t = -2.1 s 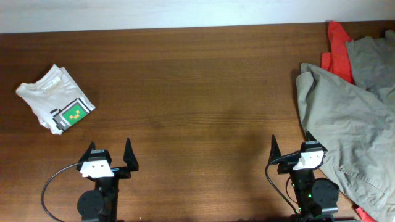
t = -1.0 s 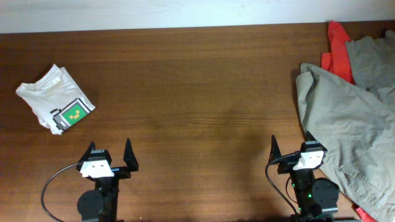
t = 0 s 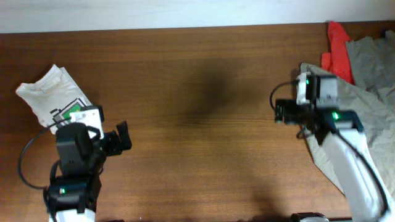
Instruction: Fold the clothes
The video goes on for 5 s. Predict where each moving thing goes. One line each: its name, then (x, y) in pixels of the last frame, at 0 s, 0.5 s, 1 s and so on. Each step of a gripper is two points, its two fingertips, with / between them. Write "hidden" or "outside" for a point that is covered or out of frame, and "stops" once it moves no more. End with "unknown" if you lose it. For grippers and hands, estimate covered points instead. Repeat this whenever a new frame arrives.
khaki shorts: (357, 120) (351, 113) (346, 106) (247, 103) (247, 103) (238, 102) (203, 108) (175, 120) (175, 120) (189, 123) (216, 125)
robot's left gripper: (88, 128)/(122, 122) (93, 129)/(125, 123) (93, 129)/(125, 123) (98, 128)/(130, 123) (195, 159)/(219, 151) (238, 167)/(238, 167) (94, 94)/(101, 85) (132, 174)/(149, 160) (132, 178)/(149, 163) (132, 162)/(148, 149) (134, 131)/(137, 129)
robot's right gripper: (279, 106)/(310, 107) (301, 111)/(310, 112) (280, 79)/(280, 79) (212, 73)/(241, 61) (298, 75)/(334, 80) (298, 78)/(334, 82) (298, 84)/(334, 88) (289, 104)/(323, 109) (275, 112)/(293, 122) (328, 132)/(329, 132) (323, 129)/(323, 129)

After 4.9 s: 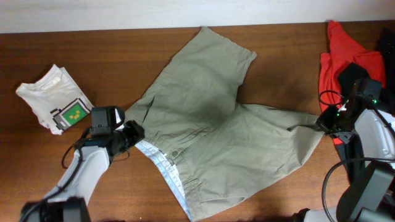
khaki shorts: (218, 128) (206, 114) (200, 107) (199, 106) (199, 106) (199, 106) (197, 114) (194, 116) (190, 115) (189, 115) (186, 114)
robot's left gripper: (129, 137)/(140, 128) (124, 85)/(124, 85) (139, 153)/(165, 140) (155, 186)/(179, 171) (164, 190)/(185, 170) (167, 182)/(175, 168) (149, 182)/(150, 182) (118, 159)/(118, 159) (104, 122)/(110, 109) (105, 149)/(126, 128) (107, 144)/(123, 128)
robot's right gripper: (323, 128)/(323, 128) (314, 121)/(314, 121) (312, 123)/(312, 123) (311, 125)/(311, 125) (311, 125)/(311, 125) (311, 125)/(311, 125) (312, 129)/(312, 129) (284, 67)/(285, 67) (233, 55)/(256, 53) (244, 93)/(257, 91) (245, 111)/(259, 110)

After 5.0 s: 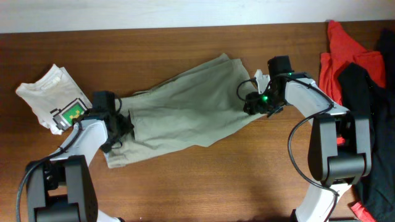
khaki shorts: (186, 114) (188, 111) (185, 110) (175, 112) (168, 116) (171, 125) (187, 127) (189, 131) (192, 134) (197, 133) (203, 133)
robot's left gripper: (107, 144)/(123, 128) (90, 150)/(116, 133) (113, 123)/(125, 113) (131, 124)/(131, 124) (113, 103)/(113, 103) (128, 107)/(128, 107) (180, 108)/(180, 108) (173, 99)/(194, 94) (151, 113)/(172, 109) (159, 152)/(179, 146) (164, 105)/(189, 106)
robot's right gripper: (245, 111)/(259, 110) (252, 87)/(273, 87) (248, 93)/(265, 92) (237, 97)/(245, 96) (160, 148)/(162, 147) (218, 108)/(222, 106) (231, 129)/(234, 128) (252, 110)/(259, 109) (220, 145)/(226, 143) (237, 99)/(253, 97) (241, 98)/(260, 94)

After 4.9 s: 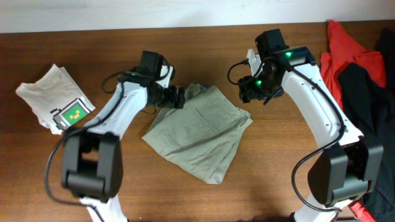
khaki shorts: (199, 131) (189, 133) (75, 104) (56, 109) (53, 114) stops
robot's left gripper: (158, 98)/(183, 100) (195, 115)/(195, 115) (43, 80)/(43, 80) outside/(24, 87) (130, 107)/(159, 108) (101, 142)/(139, 147) (100, 148)/(138, 154) (100, 148)/(138, 154) (100, 148)/(138, 154) (101, 147)/(135, 148) (96, 142)/(130, 140)
robot's right gripper: (241, 97)/(260, 94) (242, 100)/(261, 96) (252, 101)/(271, 98) (252, 101)/(272, 99) (250, 90)/(279, 89) (284, 134)/(319, 132) (289, 143)/(326, 142) (278, 135)/(311, 132) stops

